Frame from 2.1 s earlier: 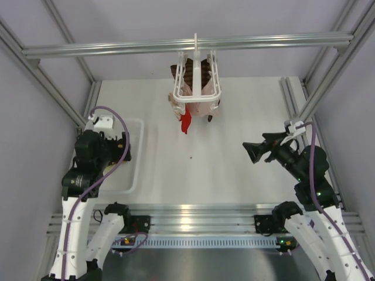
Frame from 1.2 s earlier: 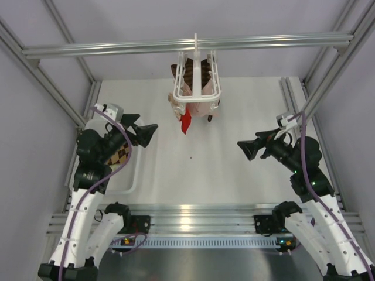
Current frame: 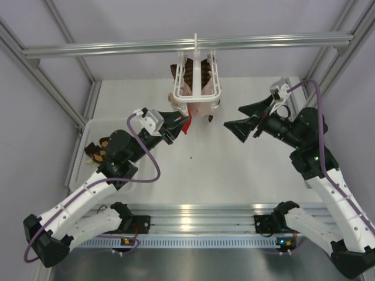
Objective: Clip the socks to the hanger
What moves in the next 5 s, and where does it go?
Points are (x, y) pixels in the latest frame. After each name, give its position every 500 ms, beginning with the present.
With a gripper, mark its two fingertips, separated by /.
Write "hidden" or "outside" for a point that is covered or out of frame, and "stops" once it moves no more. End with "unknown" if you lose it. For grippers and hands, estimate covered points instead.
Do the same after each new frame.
robot's left gripper: (185, 111)/(189, 116) (186, 112)/(188, 114) (183, 115)/(186, 118) (185, 116)/(187, 119) (185, 117)/(187, 120) (186, 118)/(189, 121) (188, 119)/(191, 122) (188, 118)/(190, 121) (185, 116)/(192, 126) (147, 111)/(160, 119) (160, 114)/(169, 124)
robot's right gripper: (224, 122)/(238, 108) (205, 123)/(218, 107) (192, 128)/(207, 110) (188, 125)/(199, 110) (186, 142)/(195, 127) (187, 128)/(197, 115) (185, 120)/(195, 110) (189, 114)/(190, 113) (190, 112)/(191, 112) (194, 110)/(195, 110) (195, 111)/(196, 110)

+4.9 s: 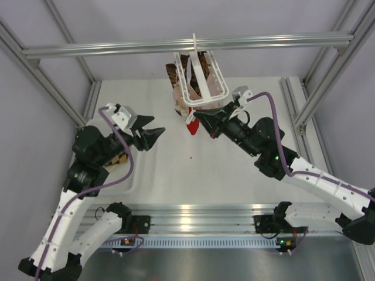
white clip hanger with socks: (200, 77) (200, 77) (200, 77) (200, 77) (200, 76) (200, 76) (200, 76) (200, 76) (200, 75) (198, 72) (194, 69)
robot's left gripper: (155, 117)/(165, 127) (184, 113)/(192, 125) (194, 111)/(198, 117) (194, 110)/(197, 114) (197, 111)/(199, 114) (197, 110)/(199, 114) (173, 105)/(183, 116) (113, 128)/(128, 133) (102, 143)/(113, 142) (109, 139)/(118, 139) (105, 135)/(112, 134)

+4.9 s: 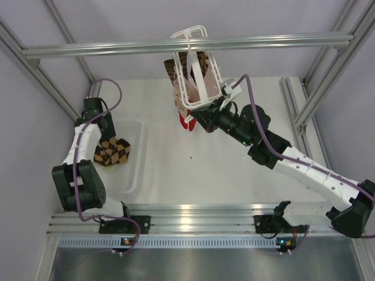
white clip hanger with socks: (196, 69) (188, 68) (184, 66) (182, 66) (180, 68) (180, 69) (180, 69) (179, 68) (178, 67) stops
robot's left gripper: (104, 137)/(112, 135) (112, 137)/(122, 134) (110, 140)/(120, 139) (117, 134)/(117, 134) (117, 155)/(117, 155) (105, 157)/(114, 159) (90, 147)/(100, 145) (91, 142)/(101, 140) (89, 142)/(98, 140) (91, 145)/(100, 144) (90, 150)/(99, 149)
robot's right gripper: (192, 110)/(193, 110) (191, 109)/(191, 109) (194, 107)/(194, 107) (194, 107)/(195, 107) (197, 106)/(198, 105) (197, 106)/(198, 105) (198, 107)/(199, 106) (200, 106)/(200, 105) (203, 104)/(203, 103) stops

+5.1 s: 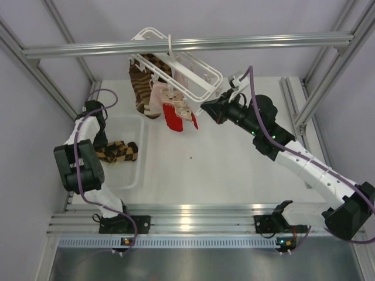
robot's left gripper: (91, 150)/(99, 149) (99, 147)/(99, 147) (89, 146)/(95, 145) (93, 151)/(99, 149) (92, 150)/(101, 149) (98, 152)/(103, 151) (104, 150)/(104, 150) (102, 141)/(102, 141) (100, 154)/(106, 152) (107, 154)/(107, 154) (99, 137)/(99, 137)

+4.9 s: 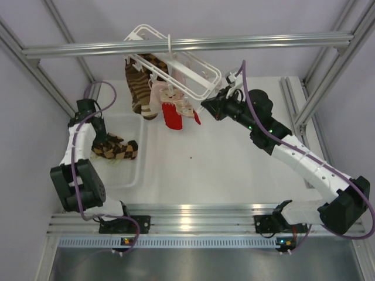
brown argyle sock: (112, 146) (116, 146) (117, 150) (116, 150) (117, 153) (119, 153) (121, 153) (122, 153) (120, 146) (147, 143) (181, 137)
robot's left gripper: (101, 142)/(101, 142) (112, 139)/(112, 139) (124, 162)/(124, 163) (121, 147)/(126, 153) (119, 145)/(130, 148) (121, 156)/(132, 157) (131, 155)/(137, 156) (132, 158)/(132, 158) (123, 137)/(123, 137) (150, 126)/(150, 126) (186, 126)/(186, 126)
robot's right gripper: (203, 102)/(204, 101) (203, 101)/(204, 101) (204, 101)/(205, 100) (204, 98)/(204, 98) (204, 95)/(205, 95) (205, 95)/(206, 94) (206, 94)/(206, 93) (206, 93)/(207, 92) (206, 93)/(207, 92) (204, 94)/(204, 94) (203, 95)/(203, 95)

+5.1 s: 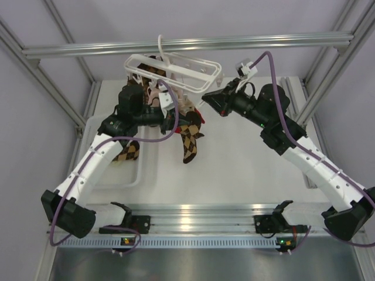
white clip hanger with socks: (173, 70) (173, 70) (172, 71) (172, 71) (171, 72) (170, 75) (171, 77) (170, 76) (168, 75) stops
brown argyle sock: (190, 134) (193, 126) (193, 124) (193, 124) (185, 127) (173, 136) (169, 140) (169, 134) (168, 138) (153, 142) (162, 139)
robot's left gripper: (189, 122)/(189, 122) (194, 115)/(194, 115) (196, 110)/(196, 110) (197, 108)/(197, 108) (184, 114)/(184, 114) (172, 121)/(172, 121) (168, 123)/(168, 123) (158, 117)/(164, 122) (157, 109)/(163, 117) (161, 115)/(167, 123) (165, 111)/(175, 121)
robot's right gripper: (203, 95)/(204, 95) (204, 97)/(205, 97) (204, 98)/(205, 97) (202, 102)/(209, 95) (223, 99)/(233, 91) (207, 104)/(215, 93) (199, 102)/(201, 94) (195, 102)/(196, 101) (188, 109)/(188, 108) (180, 110)/(180, 109) (175, 108)/(176, 107)

